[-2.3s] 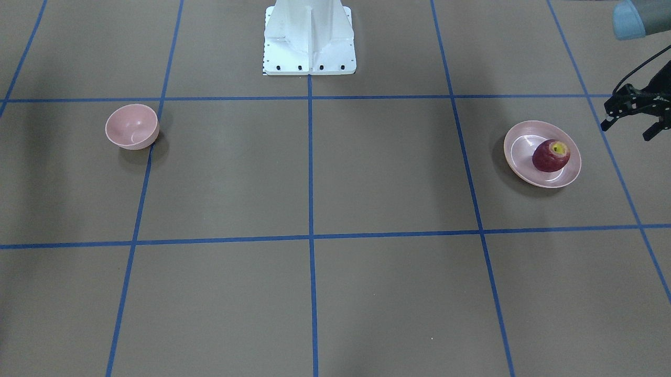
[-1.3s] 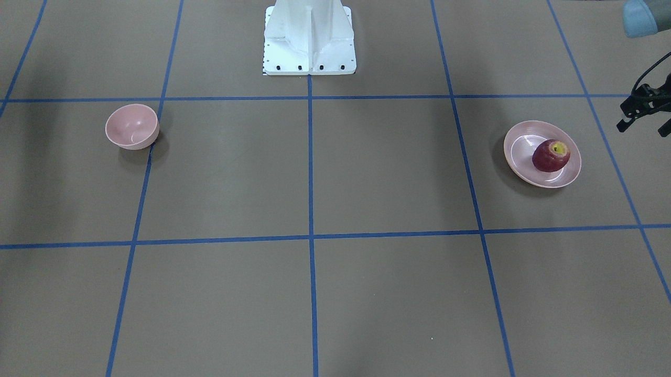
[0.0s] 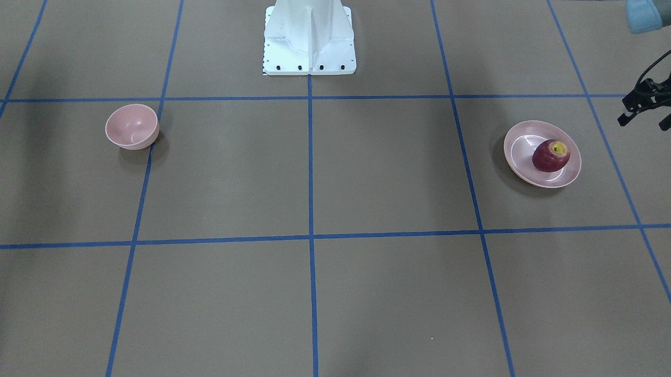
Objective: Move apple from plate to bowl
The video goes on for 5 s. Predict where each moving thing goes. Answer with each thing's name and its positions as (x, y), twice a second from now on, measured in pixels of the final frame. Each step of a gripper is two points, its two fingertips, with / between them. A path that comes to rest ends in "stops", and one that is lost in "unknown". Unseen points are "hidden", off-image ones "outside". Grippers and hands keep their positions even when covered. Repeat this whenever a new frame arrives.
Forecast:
small pink bowl: (132, 127) (132, 127) (132, 127) (132, 127) (132, 127) (132, 127) (133, 124) (136, 117) (158, 124) (216, 160) (274, 196)
robot's right gripper: outside outside outside (69, 133)/(32, 144) (100, 128)/(65, 138) (115, 127)/(82, 136) (123, 129)/(96, 136) (116, 131)/(114, 131) (133, 125)/(132, 125) (209, 166)/(208, 166) (284, 211)/(283, 211)

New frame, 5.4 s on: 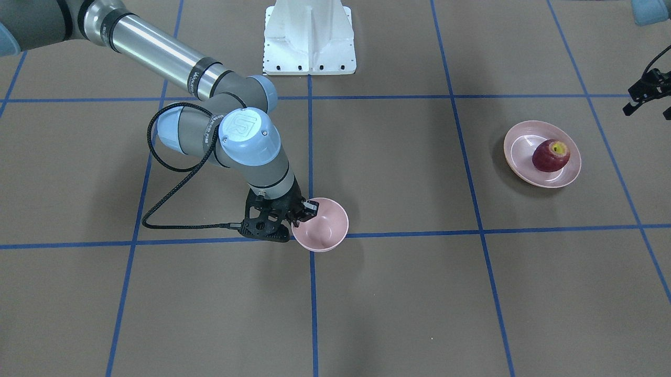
red apple: (551, 155) (551, 155) (551, 155) (551, 155) (551, 155) (551, 155) (551, 155) (539, 154) (512, 153) (485, 151) (418, 169)
robot's left gripper: (665, 118)/(627, 114) (664, 118)/(627, 114) (660, 120)/(623, 117) (617, 133)/(581, 130) (592, 140)/(557, 136) (580, 147)/(545, 144) (573, 158)/(539, 155) (572, 160)/(538, 158) (567, 160)/(537, 158) (525, 150)/(498, 148) (424, 158)/(393, 162)
robot's right gripper: (297, 224)/(295, 223) (292, 227)/(290, 227) (300, 220)/(276, 218) (239, 195)/(201, 195) (166, 186)/(129, 186) (83, 181)/(41, 186) (64, 178)/(20, 186) (64, 179)/(20, 187) (64, 179)/(20, 188) (60, 178)/(16, 186) (56, 170)/(13, 178)

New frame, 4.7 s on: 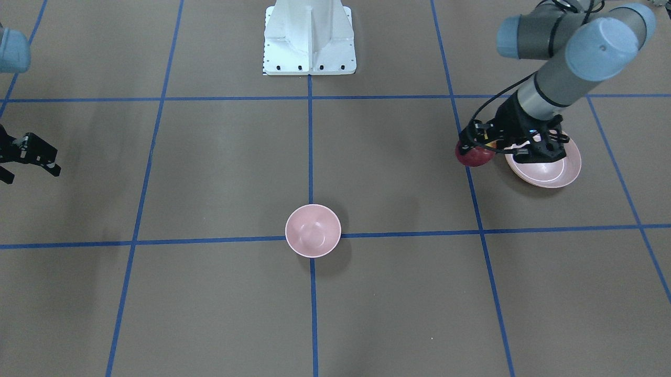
red apple: (475, 151) (386, 179) (322, 203) (317, 217) (312, 230) stops
robot's left gripper: (493, 151)/(464, 151) (386, 169)/(354, 175) (335, 202)/(303, 209) (327, 218)/(295, 225) (328, 225)/(296, 232) (334, 220)/(301, 227) (345, 214)/(307, 221) (381, 190)/(343, 195) (519, 144)/(477, 140) (647, 136)/(601, 127) outside/(634, 128)
robot's right gripper: (58, 174)/(14, 182) (57, 169)/(14, 177) (51, 157)/(12, 166) (39, 156)/outside (31, 156)/outside (31, 161)/outside (30, 159)/outside (24, 156)/outside (0, 143)/outside outside outside

